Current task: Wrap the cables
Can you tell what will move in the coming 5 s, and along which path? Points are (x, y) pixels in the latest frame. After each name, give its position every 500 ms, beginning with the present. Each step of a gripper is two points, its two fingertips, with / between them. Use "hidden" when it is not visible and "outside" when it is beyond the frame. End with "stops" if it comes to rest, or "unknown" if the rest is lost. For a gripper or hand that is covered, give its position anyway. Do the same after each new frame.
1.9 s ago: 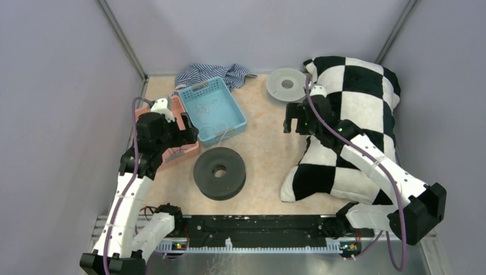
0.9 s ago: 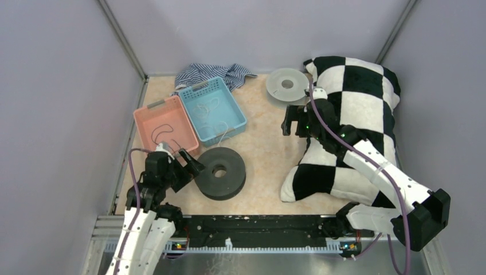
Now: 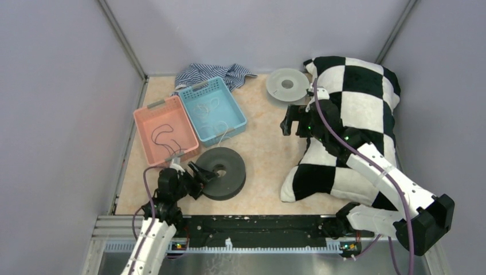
dark grey spool: (220, 173) (223, 169) (217, 156) (235, 145) (253, 135) (262, 128) (265, 126) (267, 128) (270, 128) (280, 130) (286, 131)
robot's left gripper: (210, 186)/(218, 174) (214, 173)/(215, 172) (212, 164)/(212, 164) (238, 146)/(238, 146) (259, 129)/(259, 129) (269, 124)/(269, 124) (271, 123)/(271, 123) (276, 128)/(282, 127) (278, 125)/(287, 126) (288, 126)/(298, 126) (298, 110)/(309, 108)
robot's right gripper: (282, 124)/(304, 124) (282, 125)/(304, 124) (284, 122)/(307, 120) (291, 115)/(315, 113) (296, 119)/(321, 118) (303, 126)/(328, 127) (301, 134)/(324, 135) (302, 134)/(326, 136) (302, 134)/(325, 136) (303, 134)/(326, 136) (306, 132)/(329, 135)

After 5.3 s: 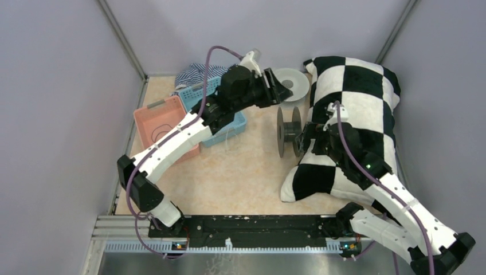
robot's left gripper: (280, 94)/(290, 92) (221, 107)/(233, 106) (218, 121)/(229, 121) (216, 120)/(224, 119) (225, 125)/(225, 125) (223, 105)/(223, 105) (217, 119)/(230, 117) (213, 125)/(226, 124) (212, 123)/(223, 124) (217, 122)/(217, 122) (205, 89)/(212, 90)
robot's right gripper: (297, 137)/(320, 137) (290, 120)/(313, 116) (282, 126)/(305, 121) (288, 130)/(311, 125) (295, 139)/(311, 137) (299, 136)/(299, 136) (297, 134)/(298, 134) (298, 134)/(298, 134) (299, 134)/(299, 134) (294, 135)/(305, 133) (289, 127)/(309, 124)

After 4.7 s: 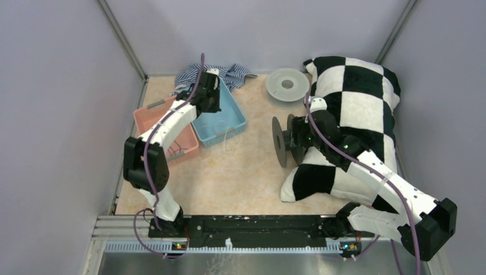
thin white cable: (221, 128) (221, 128) (221, 128) (220, 126) (217, 120) (218, 109) (221, 100) (224, 97) (226, 94) stops
robot's left gripper: (215, 108)/(215, 108) (208, 100)/(219, 101) (212, 121)/(226, 125) (219, 129)/(221, 130) (213, 94)/(213, 94) (212, 78)/(212, 78) (220, 78)/(220, 78) (222, 74)/(222, 74) (224, 71)/(224, 71) (225, 72)/(225, 72) (226, 75)/(226, 75)
robot's right gripper: (290, 134)/(308, 132) (290, 127)/(310, 124) (296, 124)/(317, 122) (299, 123)/(321, 120) (296, 116)/(319, 112) (252, 105)/(269, 95) (245, 110)/(260, 101) (244, 112)/(259, 104) (232, 112)/(246, 108) (226, 106)/(237, 103) (223, 95)/(230, 94)

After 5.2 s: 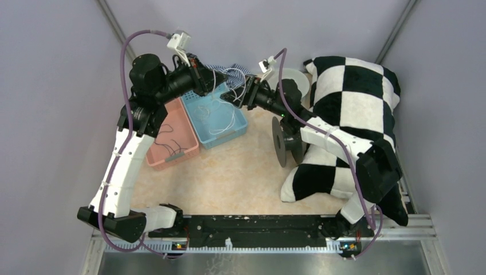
thin white cable: (228, 98) (231, 101) (235, 104) (248, 116) (269, 129) (277, 139) (279, 142) (276, 138) (272, 135) stops
robot's left gripper: (226, 75)/(226, 75) (226, 75)/(226, 75) (224, 92)/(224, 92) (230, 112)/(241, 113) (252, 103)/(262, 110) (278, 110)/(286, 116) (282, 116)/(288, 120) (288, 120)/(290, 121) (284, 113)/(284, 113) stops
robot's right gripper: (221, 96)/(228, 96) (221, 98)/(222, 98) (269, 81)/(269, 81) (291, 104)/(291, 104) (290, 121)/(290, 121) (288, 124)/(288, 123) (287, 124)/(287, 124) (286, 125)/(286, 125) (290, 126)/(309, 123) (293, 128)/(304, 133) (292, 118)/(297, 121)

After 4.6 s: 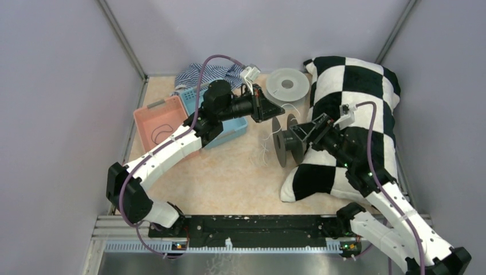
thin white cable: (273, 134) (274, 130) (276, 126) (273, 124) (270, 126) (274, 127) (283, 129) (288, 130) stops
robot's left gripper: (284, 110)/(284, 110) (284, 110)/(284, 110) (286, 105)/(286, 105) (285, 115)/(285, 115) (287, 116)/(287, 116) (290, 116)/(290, 116) (288, 119)/(288, 119) stops
robot's right gripper: (291, 125)/(300, 131) (294, 116)/(298, 117) (298, 113)/(298, 113) (293, 130)/(293, 130) (292, 128)/(297, 128) (291, 126)/(306, 126) (293, 126)/(309, 127) (293, 125)/(309, 127) (290, 128)/(303, 131) stops

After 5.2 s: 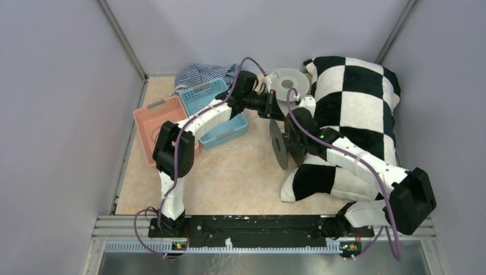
dark grey spool: (287, 143) (287, 143) (287, 143) (287, 143) (286, 143) (286, 141) (287, 125) (288, 108) (291, 101) (294, 100) (295, 101)
thin white cable: (286, 132) (286, 132) (286, 132) (286, 132) (286, 132) (286, 130) (291, 114) (295, 97) (300, 90) (304, 89) (305, 90)
robot's left gripper: (286, 120)/(286, 120) (286, 120)/(286, 120) (286, 120)/(286, 120) (286, 120)/(286, 120) (286, 121)/(286, 121) (285, 120)/(286, 121) (260, 107)/(271, 109) (243, 102)/(255, 111) (248, 125)/(262, 132) (253, 157)/(269, 160) (260, 145)/(273, 145)
robot's right gripper: (293, 131)/(298, 131) (291, 132)/(299, 132) (291, 129)/(298, 128) (292, 130)/(297, 130) (294, 130)/(295, 130) (295, 131)/(295, 131) (298, 128)/(299, 128) (301, 98)/(301, 98) (311, 86)/(311, 86) (309, 91)/(310, 91) (312, 91)/(312, 91)

